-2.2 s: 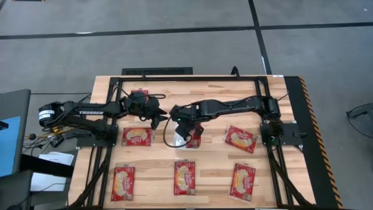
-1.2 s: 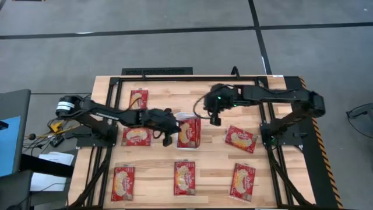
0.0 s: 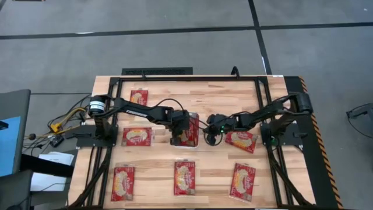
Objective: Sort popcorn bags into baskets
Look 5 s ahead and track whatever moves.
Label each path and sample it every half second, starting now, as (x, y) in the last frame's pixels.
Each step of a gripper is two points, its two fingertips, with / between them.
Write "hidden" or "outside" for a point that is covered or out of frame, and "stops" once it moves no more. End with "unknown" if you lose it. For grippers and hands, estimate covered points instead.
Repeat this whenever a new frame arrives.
red popcorn bag: (138, 102) (138, 102) (138, 102) (138, 102) (138, 102) (136, 102) (141, 101) (147, 100) (159, 107) (159, 109) (156, 107)
robot's left gripper: (181, 133)/(181, 133) (183, 127)/(183, 127) (184, 122)/(184, 127) (167, 105)/(169, 111) (142, 99)/(147, 103) (141, 101)/(149, 105) (143, 107)/(145, 108) (151, 104)/(151, 104) (159, 100)/(159, 100) (158, 107)/(158, 107) (154, 111)/(157, 118)
robot's right gripper: (202, 132)/(202, 131) (200, 133)/(200, 133) (199, 133)/(200, 132) (199, 133)/(199, 133) (197, 132)/(198, 131) (197, 133)/(198, 130) (197, 134)/(199, 131) (194, 131)/(195, 128) (191, 115)/(190, 110) (185, 108)/(185, 99) (187, 108)/(187, 102)

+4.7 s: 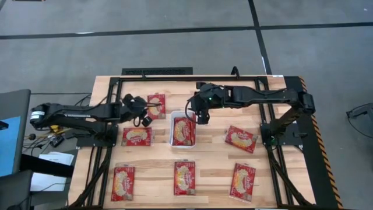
red popcorn bag: (156, 107) (156, 107) (160, 103) (159, 106) (158, 109) (158, 113) (159, 112) (164, 108) (163, 106) (160, 107) (158, 107)
robot's left gripper: (148, 105)/(149, 107) (154, 111)/(158, 120) (155, 114)/(157, 119) (158, 114)/(158, 114) (160, 109)/(160, 109) (153, 105)/(154, 106) (146, 110)/(155, 113) (149, 110)/(157, 112) (153, 109)/(153, 109) (151, 101)/(154, 102) (154, 104)/(161, 105)
robot's right gripper: (187, 108)/(187, 101) (189, 109)/(188, 103) (190, 112)/(190, 106) (191, 115)/(191, 110) (183, 116)/(182, 112) (181, 110)/(181, 103) (185, 111)/(186, 105) (187, 113)/(187, 109) (189, 111)/(189, 106) stops

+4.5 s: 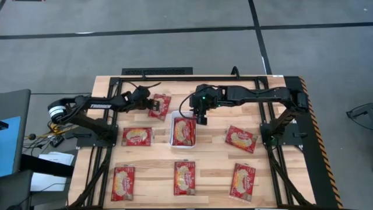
red popcorn bag: (160, 107) (158, 107) (157, 108) (155, 108) (154, 109) (152, 110) (151, 111) (152, 110) (153, 108) (155, 109) (161, 110)
robot's left gripper: (151, 101)/(154, 102) (154, 104)/(161, 105) (157, 105)/(157, 105) (153, 99)/(153, 99) (145, 98)/(145, 98) (148, 114)/(151, 119) (148, 113)/(152, 123) (149, 116)/(150, 118) (153, 115)/(153, 115) (154, 113)/(154, 113) (159, 116)/(159, 116)
robot's right gripper: (189, 111)/(189, 107) (191, 112)/(191, 107) (191, 112)/(191, 108) (182, 116)/(182, 111) (179, 116)/(179, 112) (179, 116)/(179, 113) (181, 117)/(181, 115) (181, 117)/(181, 115) (182, 119)/(183, 117) (179, 120)/(178, 117) (175, 123)/(172, 114)

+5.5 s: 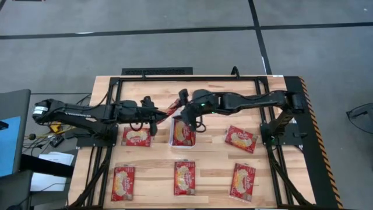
red popcorn bag: (169, 111) (174, 113) (177, 118) (179, 117) (179, 118) (180, 118) (181, 119) (181, 119) (181, 118) stops
robot's left gripper: (168, 114)/(168, 114) (175, 113)/(175, 113) (171, 113)/(171, 118) (166, 112)/(169, 123) (174, 121)/(175, 129) (175, 122)/(175, 123) (178, 120)/(178, 120) (180, 118)/(180, 118) (179, 118)/(179, 118) (179, 119)/(179, 119) (176, 118)/(178, 122)
robot's right gripper: (173, 118)/(170, 109) (177, 113)/(175, 108) (184, 116)/(183, 115) (184, 118)/(184, 117) (183, 117)/(182, 116) (183, 116)/(182, 113) (183, 116)/(180, 108) (185, 116)/(184, 114) (185, 115)/(182, 108) (185, 114)/(183, 109) (184, 116)/(184, 115)

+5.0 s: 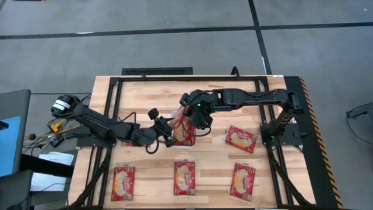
red popcorn bag: (178, 117) (182, 124) (186, 127) (188, 128) (191, 128) stops
robot's left gripper: (176, 118)/(178, 123) (165, 121)/(170, 131) (165, 118)/(170, 128) (165, 118)/(170, 128) (166, 115)/(171, 125) (166, 114)/(171, 123) (166, 114)/(171, 123) (166, 114)/(171, 123) (164, 117)/(170, 126) (148, 121)/(153, 129) (138, 129)/(142, 137)
robot's right gripper: (184, 116)/(184, 116) (185, 127)/(185, 127) (190, 127)/(189, 127) (192, 131)/(192, 131) (195, 129)/(195, 129) (196, 129)/(194, 129) (196, 129)/(193, 129) (198, 129)/(193, 128) (196, 123)/(192, 120) (205, 114)/(203, 110) (207, 121)/(207, 117)

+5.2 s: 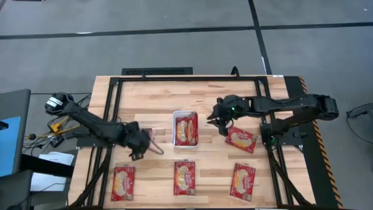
red popcorn bag: (137, 136) (138, 137) (138, 135) (144, 130) (158, 126) (168, 128) (173, 133) (178, 136) (182, 138) stops
robot's left gripper: (142, 137)/(144, 147) (136, 138)/(138, 148) (135, 139)/(135, 140) (144, 134)/(144, 134) (158, 129)/(158, 129) (165, 136)/(165, 136) (167, 136)/(168, 139) (160, 125)/(160, 134) (158, 130)/(159, 140) (172, 139)/(172, 149) (174, 137)/(175, 147)
robot's right gripper: (206, 123)/(206, 119) (203, 131)/(202, 127) (200, 129)/(199, 125) (194, 124)/(194, 119) (178, 132)/(176, 123) (172, 138)/(169, 129) (173, 136)/(172, 136) (182, 128)/(182, 128) (195, 133)/(195, 133) (197, 132)/(197, 132) (197, 130)/(197, 130)

